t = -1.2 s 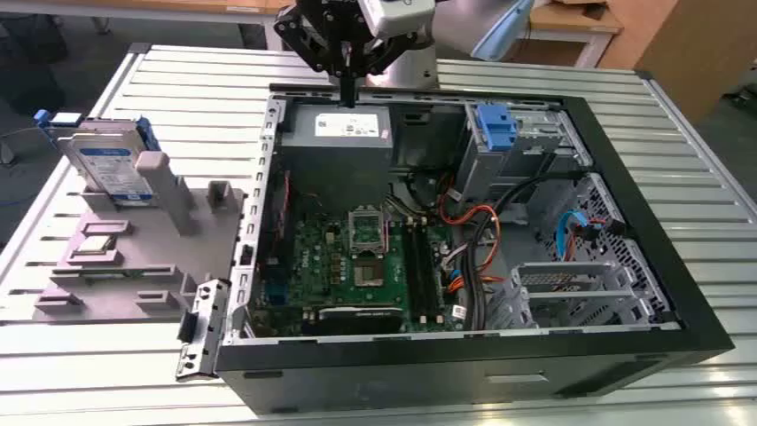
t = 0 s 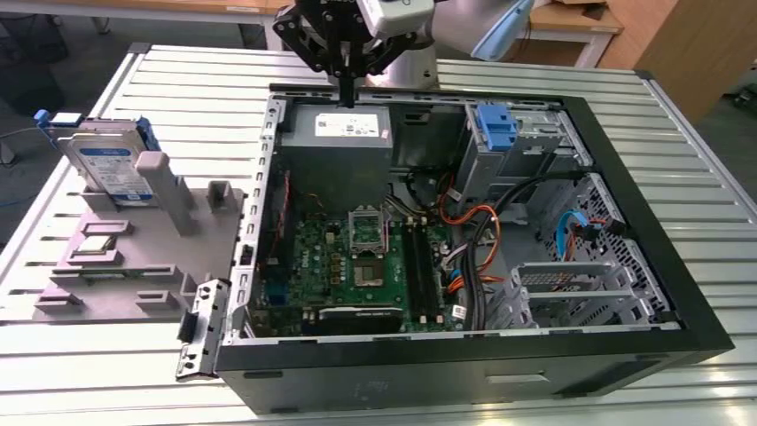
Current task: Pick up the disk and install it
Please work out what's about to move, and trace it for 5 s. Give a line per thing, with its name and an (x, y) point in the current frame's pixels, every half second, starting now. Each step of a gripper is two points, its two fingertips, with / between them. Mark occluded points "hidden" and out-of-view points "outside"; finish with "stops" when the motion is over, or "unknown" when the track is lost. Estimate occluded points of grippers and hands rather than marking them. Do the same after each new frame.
gripper: (348, 107)/(348, 107) (342, 107)/(342, 107) (336, 107)/(336, 107) (331, 107)/(331, 107) (327, 107)/(327, 107) (324, 107)/(324, 107) (322, 107)/(322, 107) (319, 107)/(319, 107) (317, 107)/(317, 107) (314, 107)/(314, 107) (311, 107)/(310, 107)

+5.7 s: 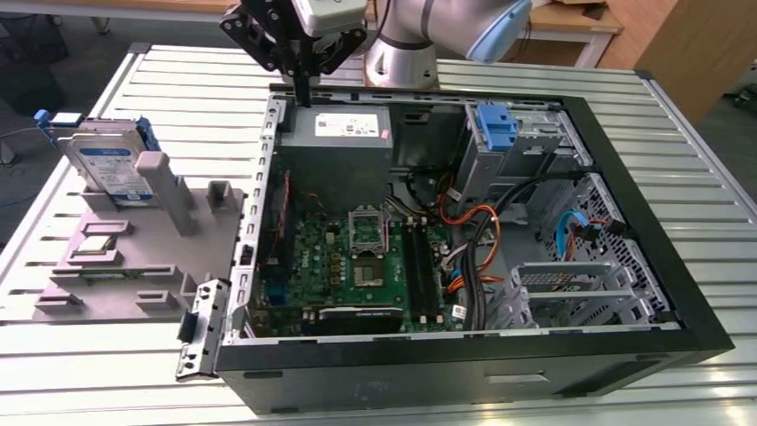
gripper: (305, 107)/(305, 107) (299, 107)/(298, 107) (293, 107)/(293, 107) (287, 106)/(287, 106) (280, 106)/(280, 106) (275, 106)/(274, 106) (269, 106)/(269, 106) (264, 106)/(264, 106) (260, 106)/(260, 106) (255, 106)/(255, 106) (250, 106)/(250, 106)

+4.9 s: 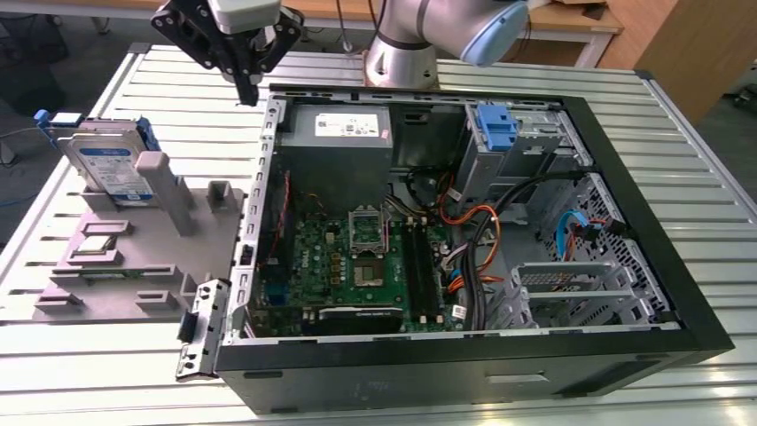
gripper: (251, 106)/(251, 106) (248, 106)/(247, 106) (246, 106)/(246, 106) (242, 106)/(241, 106) (235, 106)/(235, 106) (229, 106)/(229, 106) (224, 105)/(223, 105) (218, 105)/(218, 105) (212, 105)/(211, 105) (205, 105)/(204, 105) (197, 105)/(197, 105)

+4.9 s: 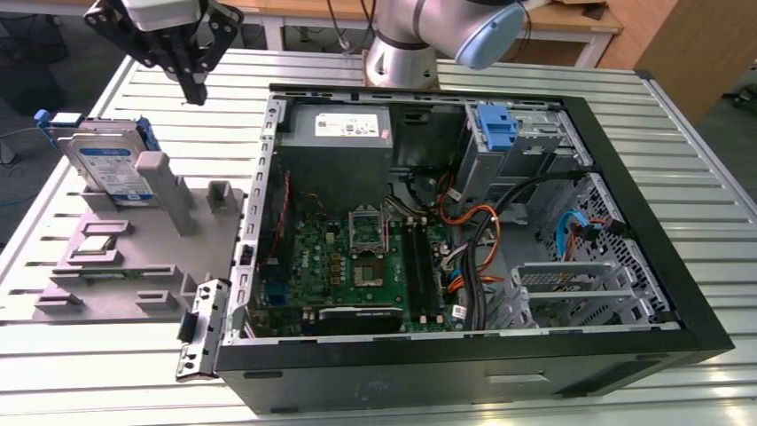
gripper: (199, 105)/(199, 105) (192, 105)/(192, 105) (185, 105)/(185, 105) (179, 105)/(179, 105) (174, 105)/(174, 105) (168, 105)/(168, 105) (165, 105)/(164, 105) (164, 105)/(164, 105) (163, 105)/(163, 105) (159, 105)/(159, 105) (153, 105)/(153, 105)

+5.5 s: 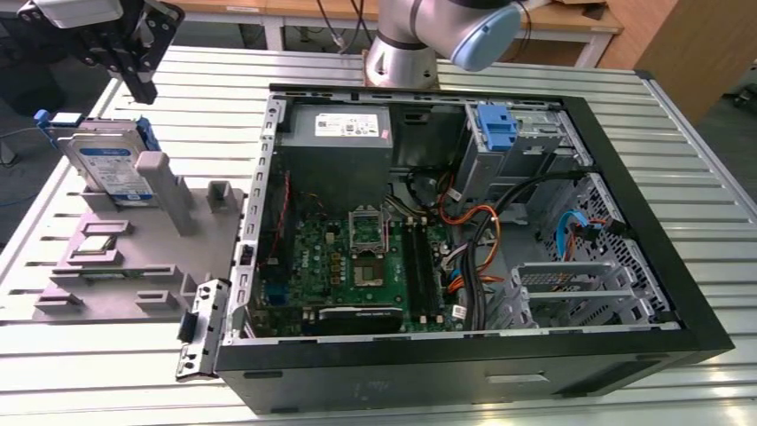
gripper: (148, 105)/(148, 105) (144, 105)/(144, 105) (140, 105)/(140, 105) (137, 104)/(137, 104) (134, 104)/(134, 104) (127, 105)/(126, 104) (115, 105)/(114, 105) (102, 106)/(102, 106) (91, 107)/(91, 107) (92, 105)/(91, 105) (95, 101)/(95, 101)

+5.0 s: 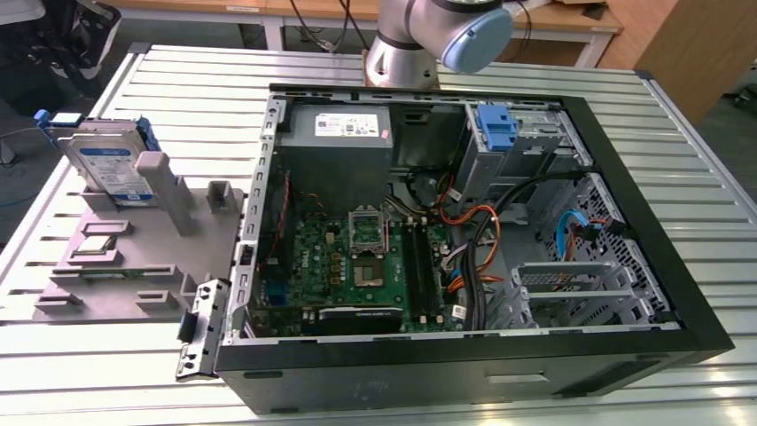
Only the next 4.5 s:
gripper: (95, 101)/(95, 101) (94, 100)/(94, 100) (87, 103)/(87, 103) (87, 108)/(87, 108) (88, 112)/(88, 112) (87, 116)/(87, 116) stops

